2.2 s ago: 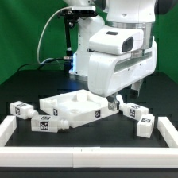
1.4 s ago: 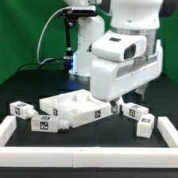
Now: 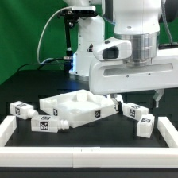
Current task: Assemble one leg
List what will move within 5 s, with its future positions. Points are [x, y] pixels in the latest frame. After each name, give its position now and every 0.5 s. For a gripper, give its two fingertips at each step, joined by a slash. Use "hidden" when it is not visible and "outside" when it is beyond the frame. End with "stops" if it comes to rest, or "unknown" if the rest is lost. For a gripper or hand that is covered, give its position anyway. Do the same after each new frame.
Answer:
white table leg: [146, 125] [146, 125] [146, 125] [146, 125] [146, 125] [146, 123] [149, 109] [152, 96] [154, 86] [153, 92] [151, 99]
gripper: [122, 110]/[150, 107] [126, 109]/[156, 111] [130, 112]/[158, 115] [128, 116]/[157, 119] [127, 124]/[155, 127] [130, 127]/[154, 130] [137, 121]/[150, 123] [147, 86]/[159, 86] [149, 86]/[162, 86] [153, 90]/[164, 90] [145, 104]/[156, 104]

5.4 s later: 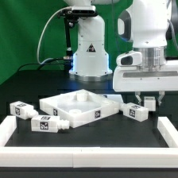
white table leg: [150, 103] [146, 103] stops
gripper: [145, 106]/[156, 106] [142, 106]/[152, 106] [138, 106]/[156, 106] [125, 86]/[148, 84] [108, 84]/[132, 81] [99, 84]/[121, 81] [57, 90]/[78, 85] [53, 96]/[74, 91] [41, 112]/[62, 105] [41, 114]/[63, 108] [45, 113]/[58, 110]

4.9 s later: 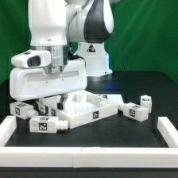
white square tabletop: [78, 108] [75, 109] [76, 103] [98, 98] [110, 103] [111, 107] [120, 120] [123, 126] [130, 133] [132, 135] [132, 135]
gripper: [45, 113]/[59, 110] [51, 112]/[53, 112] [52, 106]/[53, 106] [63, 89]/[65, 89] [78, 100]/[80, 100] [77, 103]/[79, 102] [82, 116]/[84, 116] [82, 119]/[85, 118] [90, 129]/[92, 129] [92, 133]/[94, 133] [86, 125]/[107, 124]

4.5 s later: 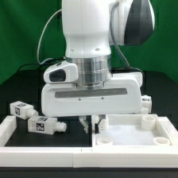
gripper: [92, 133]/[94, 133] [86, 125]/[107, 124] [109, 102]/[140, 99] [128, 95]/[158, 95] [133, 92]/[161, 92] [135, 88]/[161, 90] [136, 94]/[161, 97] [136, 95]/[161, 98] [138, 95]/[162, 98] [137, 98]/[160, 102] [136, 101]/[159, 105]

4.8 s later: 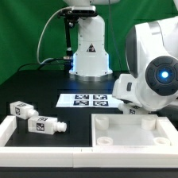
white table leg: hidden hidden hidden [151, 76] [155, 70] [161, 64] [159, 67] [158, 71] [157, 76] [153, 85] [150, 92]
gripper: [137, 101]/[159, 105] [141, 101]/[154, 104] [142, 85]/[153, 87] [144, 72]/[155, 73] [146, 67]/[159, 67] [154, 60]/[167, 59] [150, 59]/[164, 57] [151, 62]/[165, 60] [145, 66]/[160, 64] [140, 71]/[155, 70] [141, 83]/[157, 82]

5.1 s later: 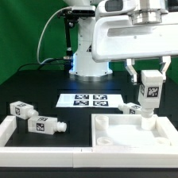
white table leg: [150, 93] [162, 104] [164, 113] [164, 119] [165, 125] [163, 126] [163, 126] [163, 126] [162, 126] stops
gripper: [141, 83]/[157, 82] [152, 94]/[167, 93] [156, 103]/[170, 102] [155, 110]/[170, 109] [156, 116]/[170, 115] [154, 117]/[168, 115] [148, 112]/outside [146, 117]/outside [153, 116]/[173, 115] [155, 115]/[171, 116] [156, 113]/[166, 117]

